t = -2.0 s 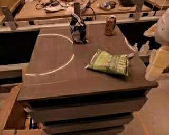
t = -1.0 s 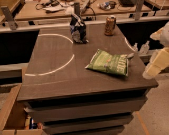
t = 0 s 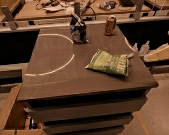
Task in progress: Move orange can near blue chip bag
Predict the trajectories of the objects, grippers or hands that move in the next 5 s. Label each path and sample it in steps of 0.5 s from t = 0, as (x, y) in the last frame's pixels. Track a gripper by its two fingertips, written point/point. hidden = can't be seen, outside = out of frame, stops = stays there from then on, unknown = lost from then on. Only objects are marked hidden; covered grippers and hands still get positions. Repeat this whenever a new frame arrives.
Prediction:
robot gripper: (145, 59)/(146, 56) (143, 57)/(144, 54) (140, 55)/(142, 52) (136, 51)/(138, 48) (131, 43)/(133, 41) (126, 38)/(128, 37) (122, 36)/(123, 35) (116, 35)/(118, 33) (113, 34)/(114, 32) (109, 33)/(111, 31) (106, 32)/(108, 29)

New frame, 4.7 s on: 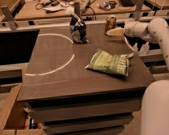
orange can: (110, 26) (110, 26) (109, 26) (107, 26) (103, 27) (97, 30) (93, 32) (91, 32) stops
robot gripper: (108, 33)/(110, 30) (105, 32)/(107, 29) (104, 31)/(106, 27) (103, 30)/(105, 27) (99, 31)/(101, 27) (94, 34)/(96, 30) (90, 36)/(92, 31) (88, 37)/(90, 32) (88, 39)/(90, 31) (89, 41)/(91, 30) (95, 40)/(97, 29)

